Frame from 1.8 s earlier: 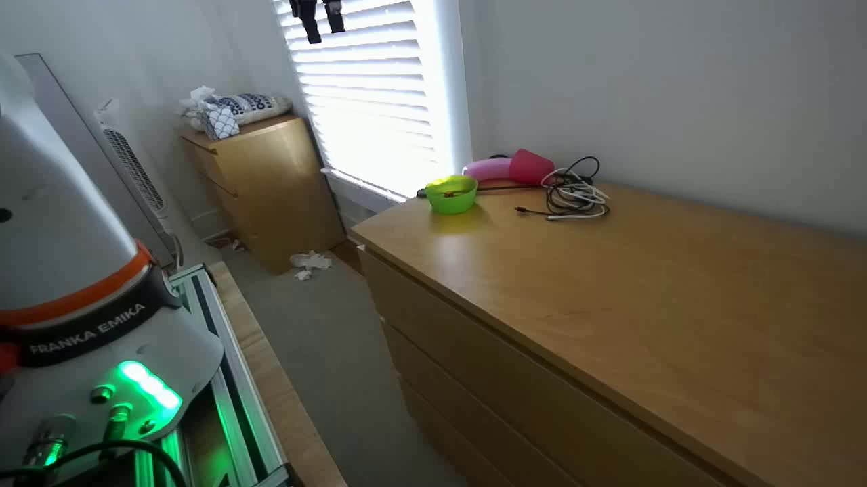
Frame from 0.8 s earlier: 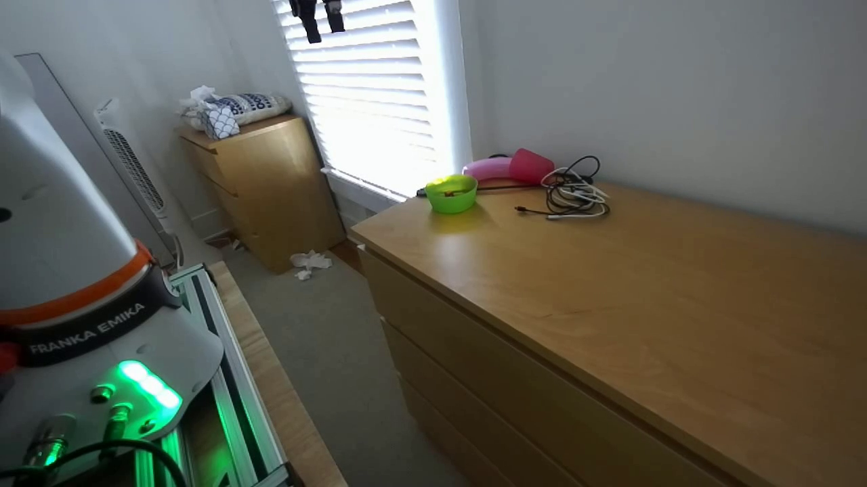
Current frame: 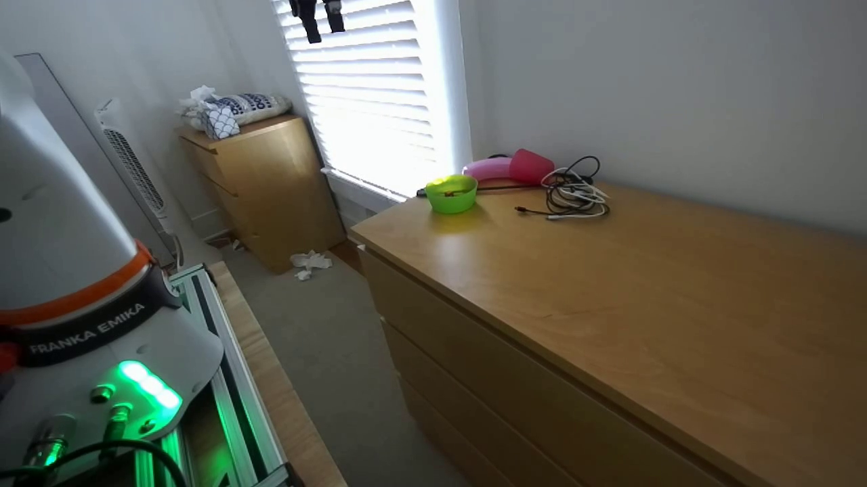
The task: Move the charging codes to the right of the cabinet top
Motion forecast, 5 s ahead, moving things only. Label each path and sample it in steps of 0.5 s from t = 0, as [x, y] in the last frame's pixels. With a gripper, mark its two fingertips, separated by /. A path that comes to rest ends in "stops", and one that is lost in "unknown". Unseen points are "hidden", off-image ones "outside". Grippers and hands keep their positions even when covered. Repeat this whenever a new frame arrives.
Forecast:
gripper: [340, 31]/[318, 42] [390, 20]/[370, 30] [480, 34]/[462, 33] [532, 92]/[526, 79] [538, 98]/[533, 84] [529, 114]/[528, 98] [523, 164]/[526, 142] [545, 166]/[546, 152] [554, 175]/[554, 162] [561, 174]/[561, 165] [563, 165]/[563, 164]

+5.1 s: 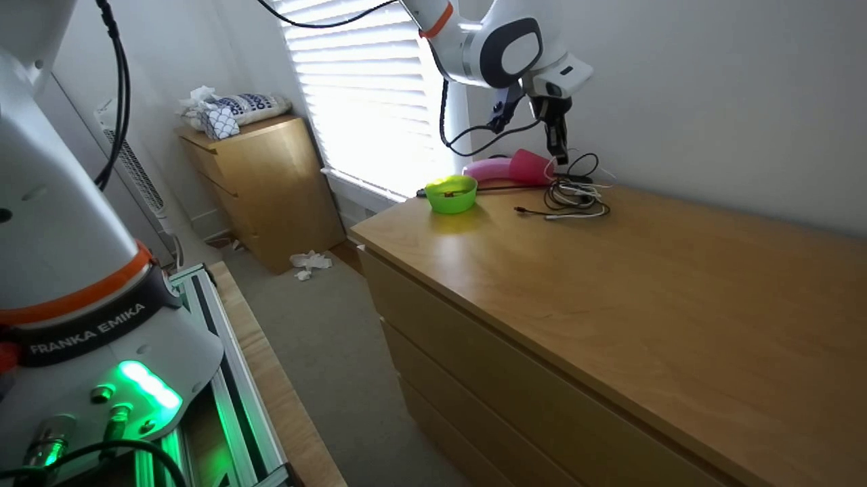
white charging cable: [577, 188] [554, 156] [545, 86] [547, 65] [580, 72] [642, 125] [742, 213] [736, 264] [708, 264] [684, 261] [663, 256]
black charging cable: [568, 189] [547, 183] [535, 123] [544, 78] [576, 86] [628, 168] [729, 277] [728, 293] [717, 289] [699, 283] [680, 276]
gripper: [562, 162]/[562, 160] [540, 92]/[540, 91] outside outside outside outside [765, 63]/[769, 60] [723, 176]/[726, 173] [642, 191]/[644, 189] [582, 207]/[583, 205] [562, 218]/[569, 205]

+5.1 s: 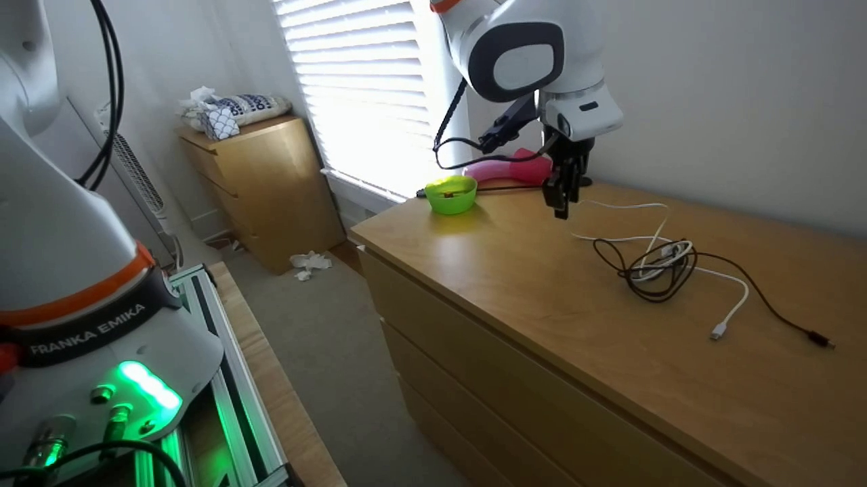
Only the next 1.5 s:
gripper: [562, 216]/[570, 201] [574, 187]/[602, 160] [605, 221]/[636, 189] [638, 246]/[670, 207]

